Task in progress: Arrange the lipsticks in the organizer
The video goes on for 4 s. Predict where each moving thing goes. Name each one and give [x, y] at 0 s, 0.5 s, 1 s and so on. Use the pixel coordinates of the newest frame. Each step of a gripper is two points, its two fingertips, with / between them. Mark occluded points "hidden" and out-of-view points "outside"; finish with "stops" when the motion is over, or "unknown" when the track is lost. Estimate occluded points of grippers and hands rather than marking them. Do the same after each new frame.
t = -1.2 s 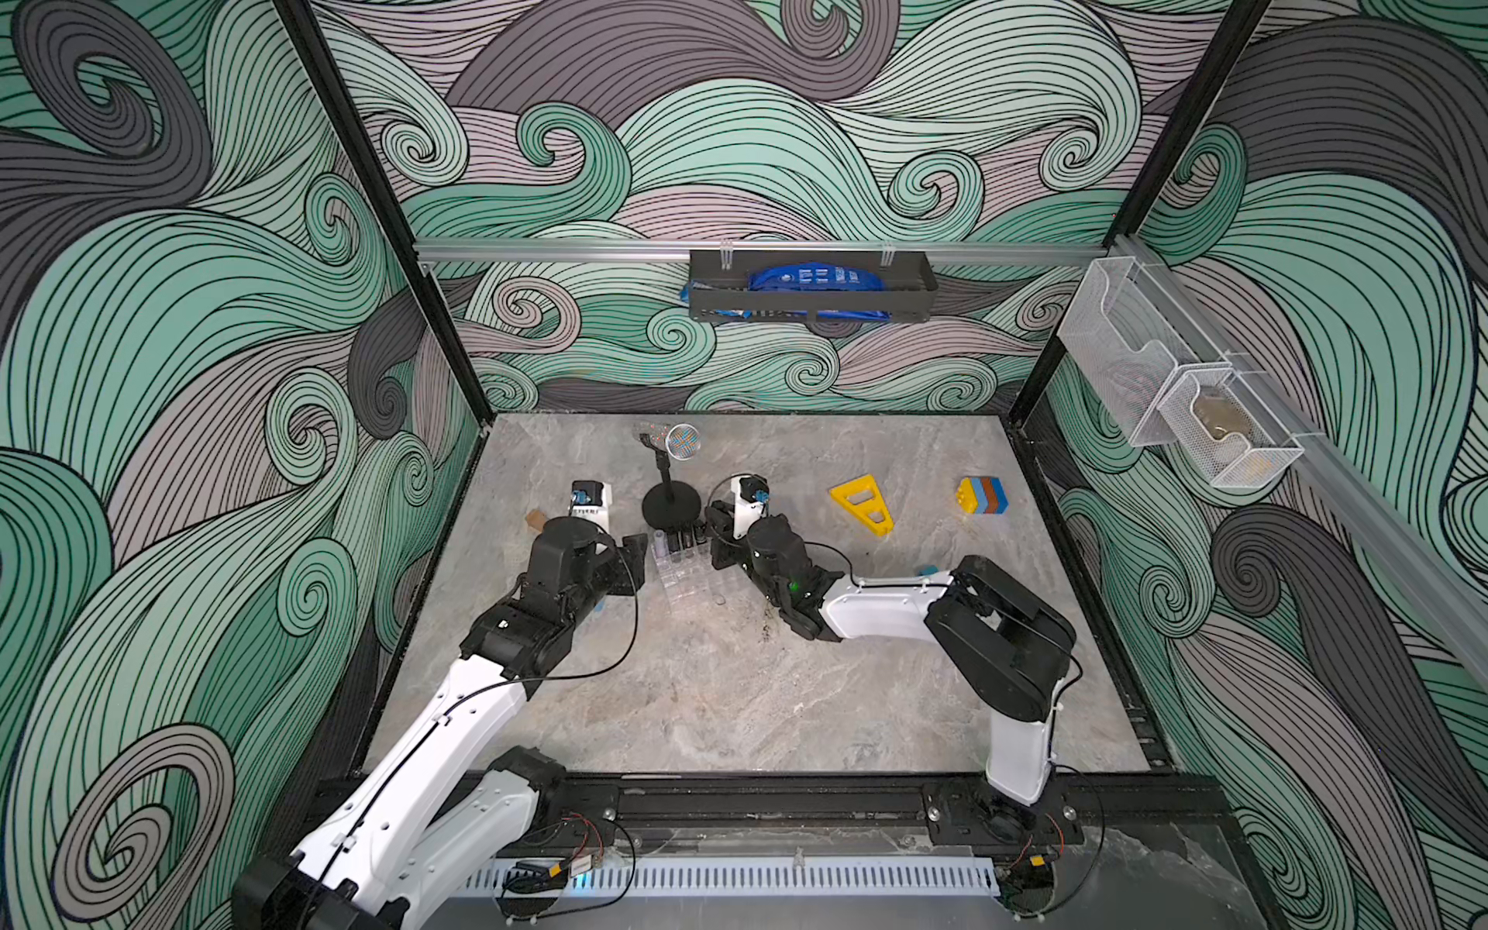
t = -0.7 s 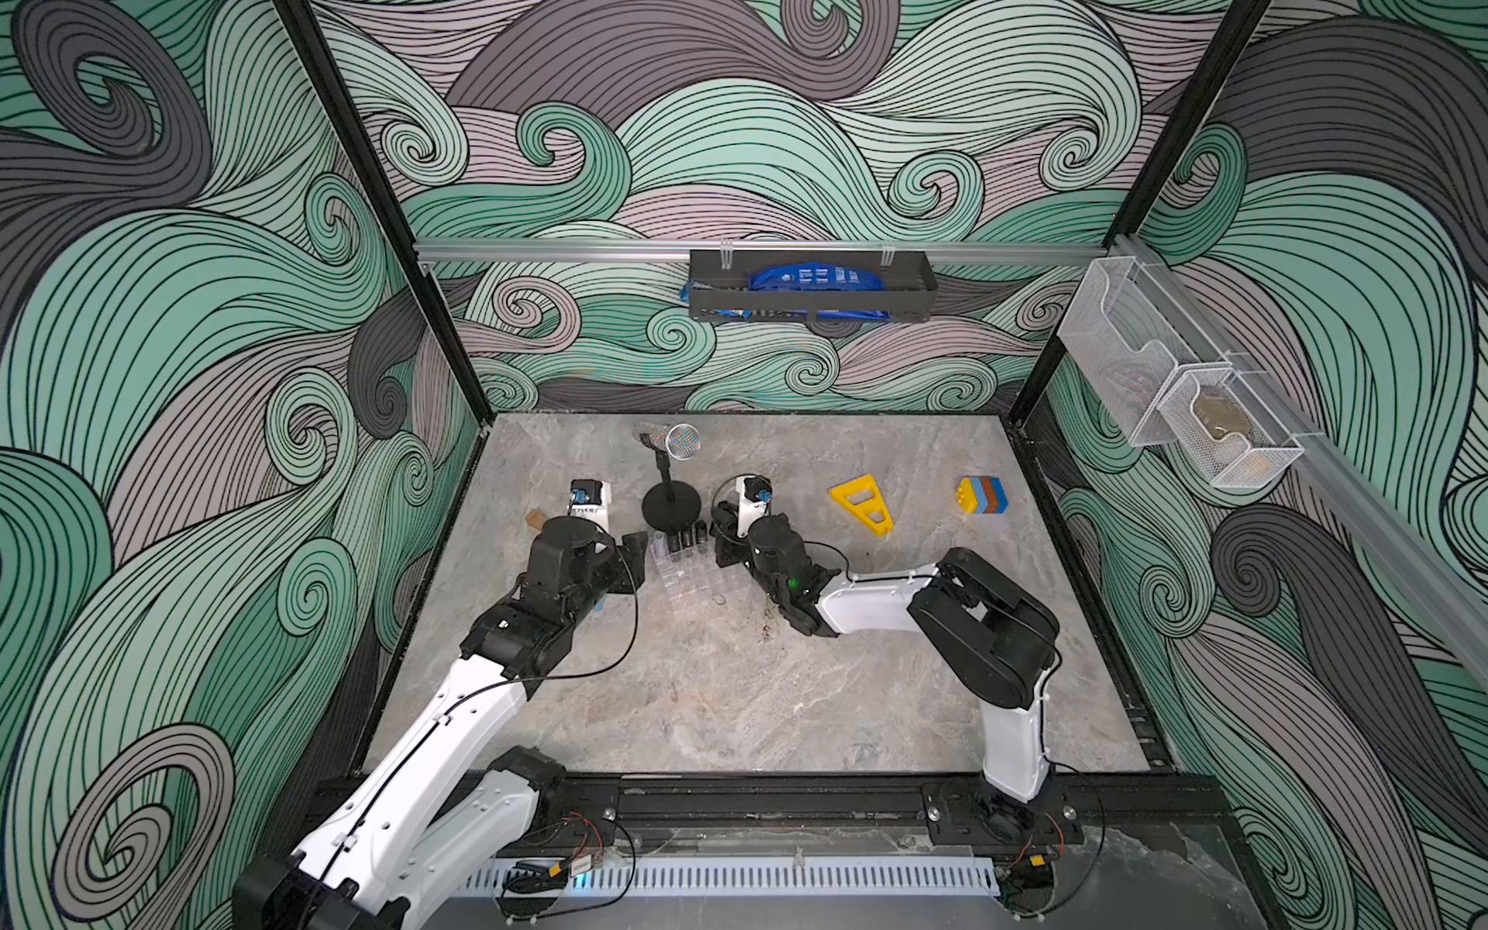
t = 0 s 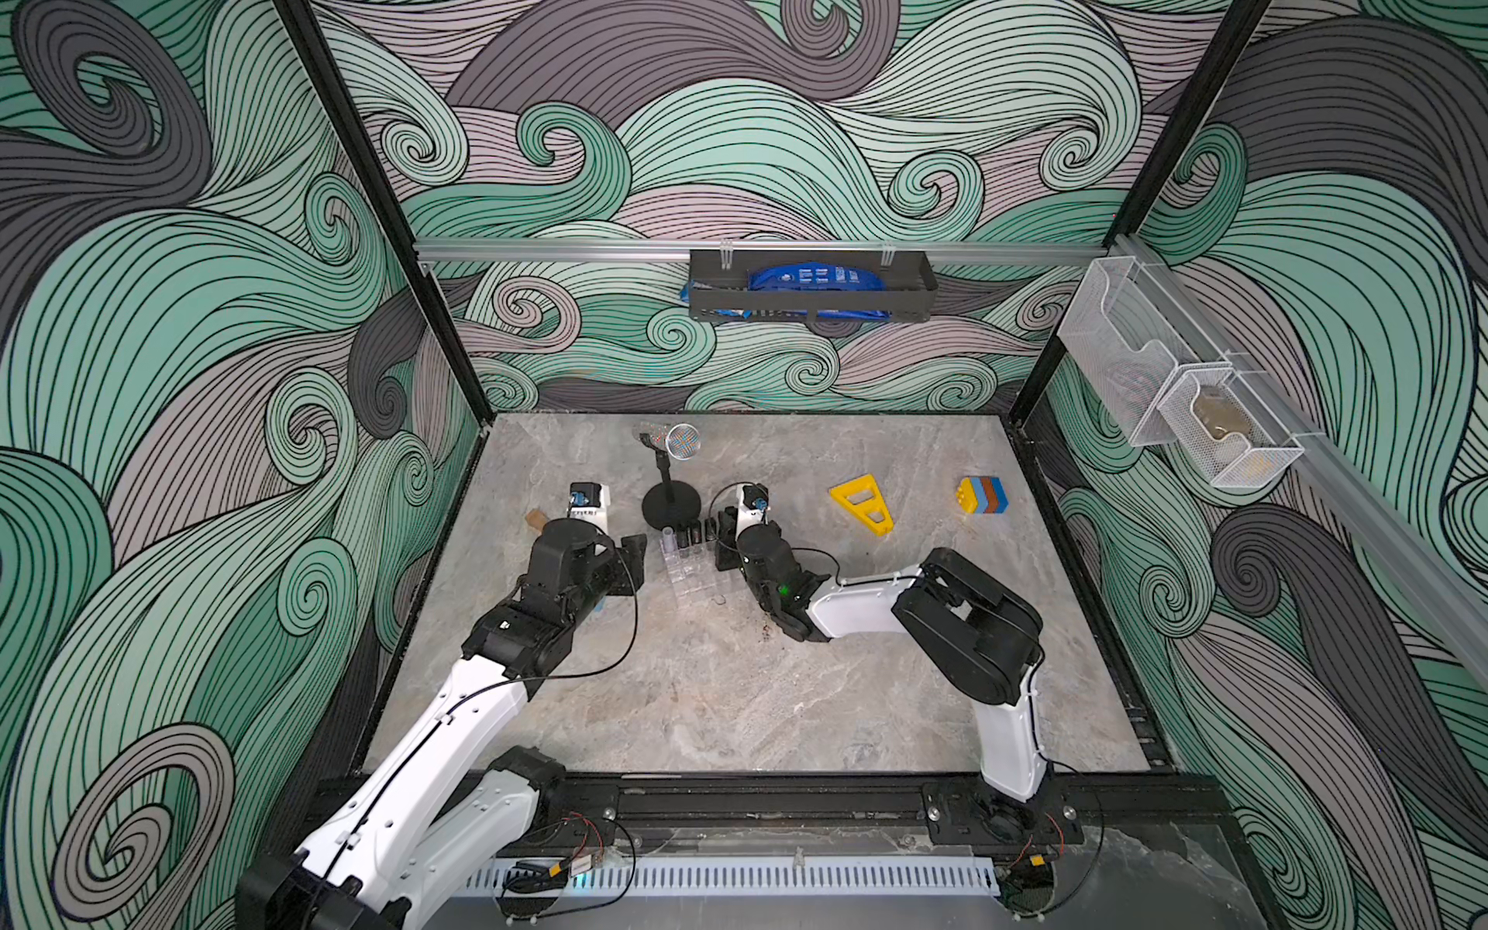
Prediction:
robot's left gripper: [607, 539]/[643, 539] [605, 541]/[640, 540] [602, 541]/[637, 540] [602, 536]/[639, 536] [535, 554]/[581, 545] [532, 567]/[580, 558] [551, 545]/[599, 544] [541, 533]/[597, 529] [543, 533]/[600, 529]
robot's right gripper: [723, 513]/[735, 512] [724, 515]/[735, 513] [717, 518]/[737, 515] [740, 492]/[768, 492] [801, 528]/[858, 508] [922, 531]/[985, 538] [927, 539]/[988, 545] [930, 529]/[988, 532] [926, 530]/[984, 531]

